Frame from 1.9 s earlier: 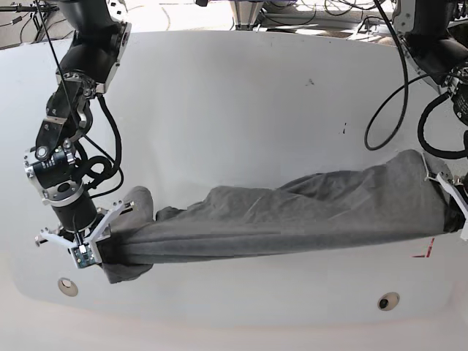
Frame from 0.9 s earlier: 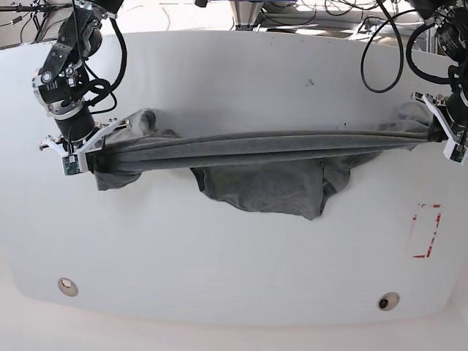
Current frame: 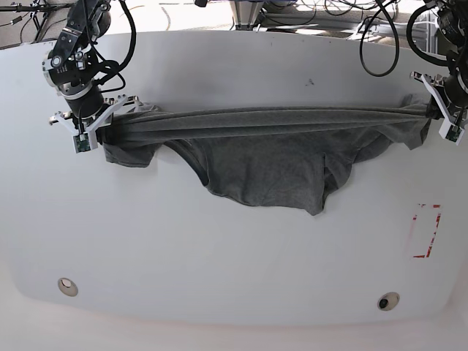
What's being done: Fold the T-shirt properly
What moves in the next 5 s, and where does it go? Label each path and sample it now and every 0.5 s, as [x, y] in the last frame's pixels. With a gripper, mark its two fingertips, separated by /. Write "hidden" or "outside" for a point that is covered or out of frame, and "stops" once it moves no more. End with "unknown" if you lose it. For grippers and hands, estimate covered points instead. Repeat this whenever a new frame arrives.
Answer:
grey T-shirt: [266, 148] [263, 138] [259, 134] [256, 131] [253, 129] stops
robot's left gripper: [431, 121]/[431, 121] [432, 98]/[431, 97] [432, 94]/[431, 93] [430, 93]/[429, 93] [430, 103]/[429, 102] [430, 157]/[406, 147] [382, 159]/[369, 152] [338, 148]/[331, 142] [325, 147]/[324, 145] [321, 144]/[312, 138] [295, 141]/[283, 130]
robot's right gripper: [106, 144]/[105, 144] [108, 137]/[105, 137] [117, 131]/[96, 133] [123, 131]/[100, 133] [125, 146]/[96, 149] [127, 148]/[98, 152] [128, 150]/[99, 154] [132, 178]/[103, 182] [127, 168]/[98, 172] [126, 181]/[99, 184] [141, 202]/[116, 205]

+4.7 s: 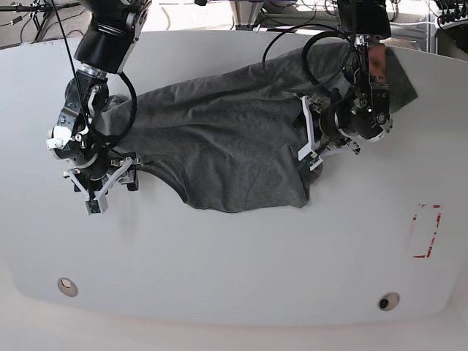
grey T-shirt: [252, 128] [252, 128] [252, 128] [253, 127] [253, 127] [256, 127] [260, 129] [262, 130] [263, 134] [266, 145] [267, 147]
robot's left gripper: [307, 141]/[295, 131] [289, 146]/[279, 135] [287, 145]/[279, 137] [297, 133]/[289, 124] [295, 129]/[287, 120] [302, 128]/[294, 120] [325, 135]/[316, 128] [315, 143]/[306, 134] [328, 142]/[320, 135] [331, 165]/[323, 159] [340, 173]/[332, 167]
robot's right gripper: [134, 190]/[108, 193] [146, 206]/[121, 210] [150, 209]/[125, 214] [147, 200]/[124, 204] [156, 197]/[132, 201] [160, 193]/[137, 200] [159, 193]/[136, 199] [166, 186]/[143, 194] [178, 175]/[156, 182] [180, 163]/[157, 172] [172, 155]/[149, 164]

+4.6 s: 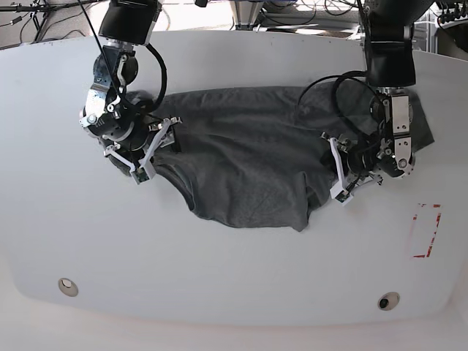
robot's left gripper: [331, 167]/[324, 161] [341, 172]/[333, 166] [339, 173]/[332, 166] [381, 206]/[371, 200] [373, 181]/[364, 173] [382, 181]/[373, 174] [383, 185]/[377, 181] [393, 195]/[386, 191] [386, 195]/[378, 190] stops
robot's right gripper: [176, 154]/[154, 163] [169, 152]/[146, 160] [170, 148]/[148, 156] [146, 184]/[122, 193] [135, 193]/[110, 201] [137, 194]/[112, 200] [185, 212]/[162, 219] [176, 207]/[153, 214] [184, 197]/[161, 204] [188, 199]/[166, 205] [191, 197]/[169, 203]

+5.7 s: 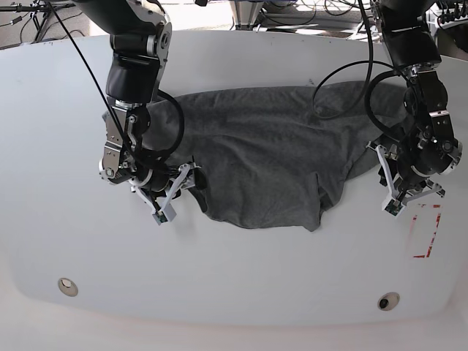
robot's left gripper: [390, 193]/[382, 188] [391, 192]/[383, 188] [394, 191]/[386, 186] [395, 190]/[387, 185] [395, 191]/[387, 186] [395, 192]/[387, 187] [395, 194]/[384, 188] [395, 198]/[378, 188] [393, 194]/[385, 189] [385, 173]/[372, 165] [379, 162]/[359, 151]
robot's right gripper: [202, 188]/[181, 194] [199, 189]/[190, 191] [196, 192]/[195, 192] [187, 203]/[186, 203] [182, 190]/[176, 192] [185, 181]/[156, 193] [201, 180]/[173, 188] [197, 177]/[177, 183] [190, 177]/[188, 178] [187, 175]/[186, 175] [183, 173]/[181, 174]

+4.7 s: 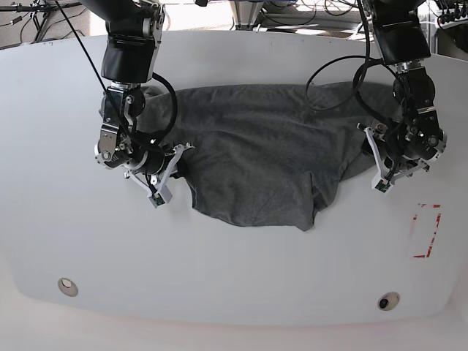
grey T-shirt: [264, 144] [265, 146] [263, 147] [256, 149] stops
robot's left gripper: [383, 169]/[365, 159] [381, 169]/[361, 157] [378, 175]/[359, 164] [370, 170]/[354, 159] [365, 166]/[360, 163] [369, 167]/[353, 157] [369, 173]/[355, 165] [353, 178]/[335, 168] [346, 173]/[334, 165] [344, 171]/[332, 163] [340, 165]/[336, 162]
robot's right gripper: [183, 174]/[182, 175] [180, 181]/[178, 182] [176, 192]/[175, 193] [167, 191]/[165, 191] [168, 190]/[167, 191] [167, 190]/[165, 191] stops

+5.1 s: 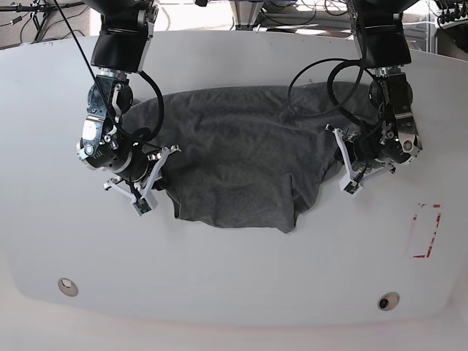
grey T-shirt: [256, 146] [255, 152] [259, 155] stops
robot's left gripper: [339, 164]/[336, 163] [344, 178]/[342, 177] [352, 190]/[349, 188] [363, 195]/[344, 181] [365, 194]/[342, 177] [351, 180]/[330, 163] [350, 185]/[329, 169] [351, 182]/[330, 166] [337, 173]/[324, 163] [334, 171]/[327, 164] [337, 179]/[323, 169]

